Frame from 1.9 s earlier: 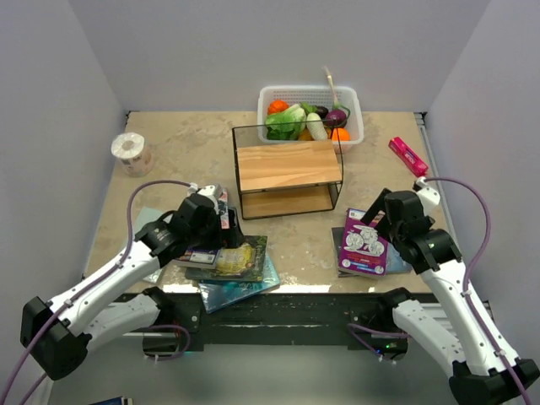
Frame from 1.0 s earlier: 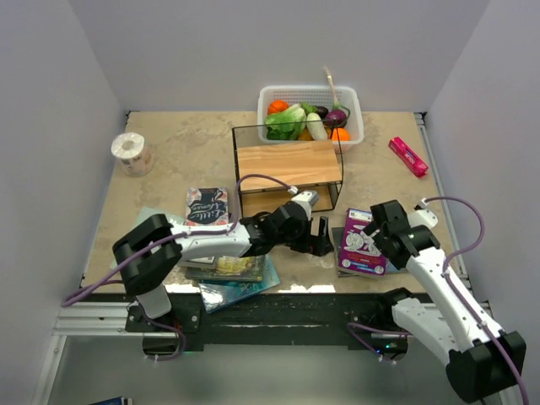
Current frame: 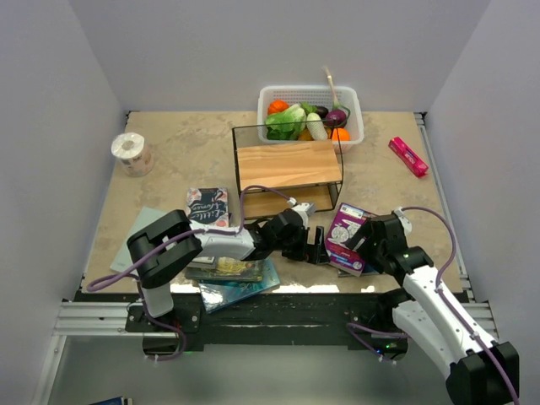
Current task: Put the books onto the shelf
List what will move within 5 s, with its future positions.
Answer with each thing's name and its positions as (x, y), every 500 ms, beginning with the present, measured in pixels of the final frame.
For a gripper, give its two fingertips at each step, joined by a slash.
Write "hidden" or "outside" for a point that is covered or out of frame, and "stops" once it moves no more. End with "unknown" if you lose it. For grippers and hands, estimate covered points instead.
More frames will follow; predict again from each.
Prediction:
magenta Treehouse paperback: (349, 239) (349, 239) (342, 235) (326, 226) (294, 195) (269, 129) (247, 129) (247, 134) (255, 131) (270, 121) (278, 115)
robot's left gripper: (307, 255)/(329, 259) (318, 253)/(333, 256) (326, 256)/(329, 257) (312, 266)/(315, 267) (274, 230)/(279, 232) (258, 169)/(265, 170) (243, 163)/(250, 163) (242, 170)/(249, 171) (239, 175)/(246, 176) (257, 145)/(266, 147) (259, 153)/(265, 156)
robot's right gripper: (346, 245)/(365, 260) (343, 246)/(361, 260) (343, 247)/(361, 260) (352, 228)/(375, 245) (359, 207)/(380, 222) (356, 204)/(376, 216) (348, 195)/(371, 208) (343, 190)/(366, 202) (340, 187)/(363, 198) (303, 140)/(327, 145) (296, 124)/(324, 129)

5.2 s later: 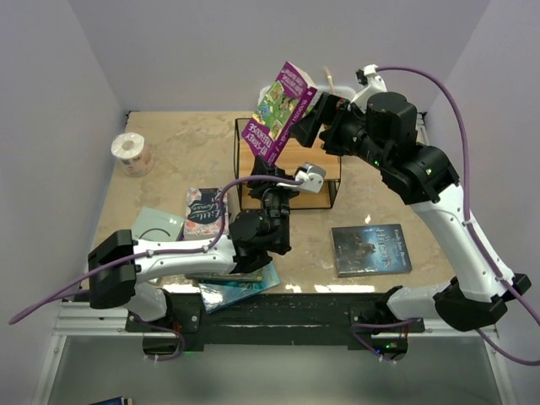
magenta Treehouse paperback: (279, 114) (278, 123) (272, 127) (301, 110) (282, 116) (288, 111) (284, 118) (276, 128) hidden (243, 137) (245, 138)
robot's left gripper: (260, 154)/(267, 157) (261, 162)/(267, 165) (258, 168)/(266, 172) (206, 171)/(236, 183) (183, 149)/(211, 154) (168, 48)/(213, 34) (182, 112)/(193, 108) (222, 147)/(226, 145) (227, 165)/(231, 163) stops
robot's right gripper: (291, 127)/(320, 133) (288, 118)/(314, 124) (290, 117)/(297, 119) (314, 102)/(321, 104) (292, 106)/(300, 108) (298, 101)/(306, 103) (301, 106)/(310, 107) (273, 123)/(282, 122) (251, 129)/(259, 129) (240, 132)/(248, 132) (225, 132)/(247, 131)

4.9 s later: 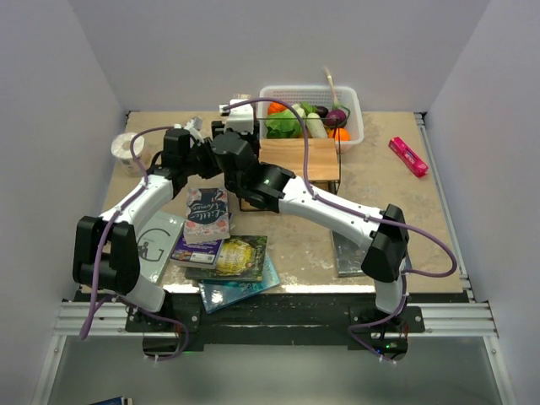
floral Little Women book: (207, 215) (207, 215) (207, 215) (207, 215) (208, 213) (208, 213) (213, 224) (220, 240) (227, 250) (227, 250) (222, 252)
robot's left gripper: (231, 166)/(234, 164) (229, 168)/(234, 165) (189, 165)/(200, 158) (181, 227)/(192, 219) (183, 231)/(193, 223) (179, 228)/(190, 221) (180, 228)/(190, 221) (182, 225)/(192, 218) (198, 230)/(207, 224) stops
robot's right gripper: (226, 132)/(246, 131) (225, 135)/(256, 132) (271, 157)/(303, 156) (253, 238)/(276, 236) (224, 243)/(244, 248) (220, 226)/(235, 234) (221, 228)/(223, 230) (237, 251)/(241, 253) (242, 274)/(258, 277) (237, 254)/(254, 257) (231, 248)/(239, 249)

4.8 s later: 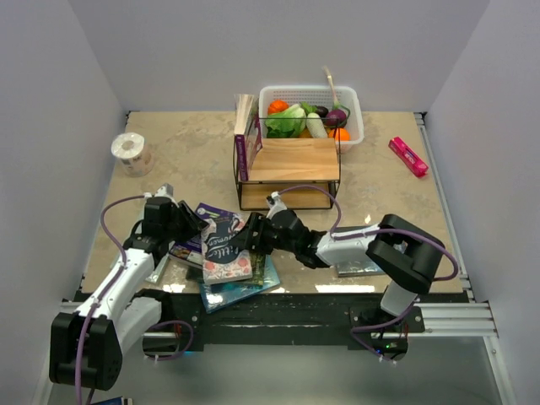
floral Little Women book: (225, 250) (219, 254) (216, 256) (221, 255) (261, 221) (292, 161) (287, 135) (270, 137) (266, 138) stops
robot's left gripper: (201, 229)/(208, 225) (203, 229)/(210, 225) (206, 230)/(212, 226) (205, 227)/(212, 223) (194, 208)/(202, 204) (191, 208)/(199, 203) (190, 199)/(199, 194) (195, 193)/(203, 188) (197, 191)/(205, 187) stops
robot's right gripper: (230, 243)/(243, 246) (234, 254)/(239, 255) (228, 260)/(234, 261) (234, 264)/(237, 264) (268, 249)/(272, 248) (310, 167)/(318, 167) (294, 140)/(302, 140) (273, 148)/(280, 147) (261, 149)/(268, 149) (263, 152)/(270, 152) (263, 156)/(271, 155)

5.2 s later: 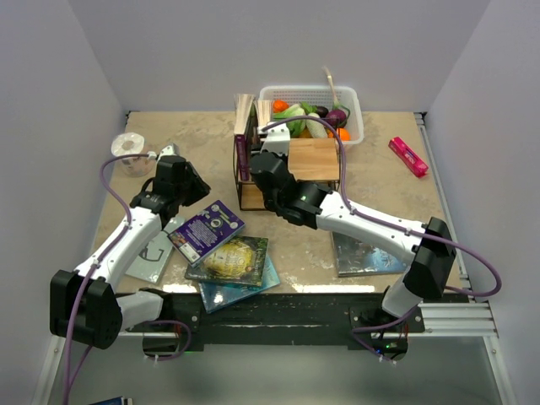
floral Little Women book: (265, 142) (265, 142) (265, 142) (265, 142) (263, 142) (257, 142) (251, 143) stops
robot's left gripper: (201, 192)/(208, 187) (201, 192)/(208, 187) (201, 189)/(208, 185) (211, 172)/(219, 167) (220, 164)/(227, 160) (224, 162)/(231, 157) (226, 158)/(232, 153) (225, 147)/(232, 142) (219, 134)/(226, 130) (222, 125)/(229, 120) (219, 126)/(226, 121)
robot's right gripper: (260, 158)/(272, 157) (260, 155)/(286, 153) (294, 153)/(299, 153) (282, 160)/(282, 160) (274, 147)/(274, 147) (261, 145)/(261, 145) (259, 140)/(259, 140) (256, 136)/(257, 136) (258, 142)/(258, 142) stops

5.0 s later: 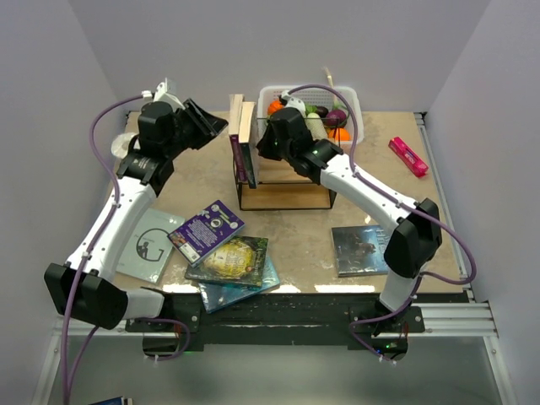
robot's left gripper: (219, 126)/(226, 121) (215, 128)/(222, 123) (210, 148)/(217, 143) (207, 153)/(214, 148) (207, 153)/(214, 148) (207, 155)/(214, 150) (209, 155)/(216, 150) (187, 183)/(198, 176) (184, 222)/(191, 216) (188, 226)/(195, 222) (197, 226)/(199, 225)
robot's right gripper: (259, 145)/(260, 145) (271, 152)/(271, 152) (269, 189)/(269, 189) (250, 188)/(250, 188) (244, 177)/(244, 177) (248, 176)/(248, 176) (260, 186)/(260, 186) (266, 229)/(279, 226) (247, 236)/(265, 239) (230, 224)/(248, 229) (228, 224)/(245, 231)

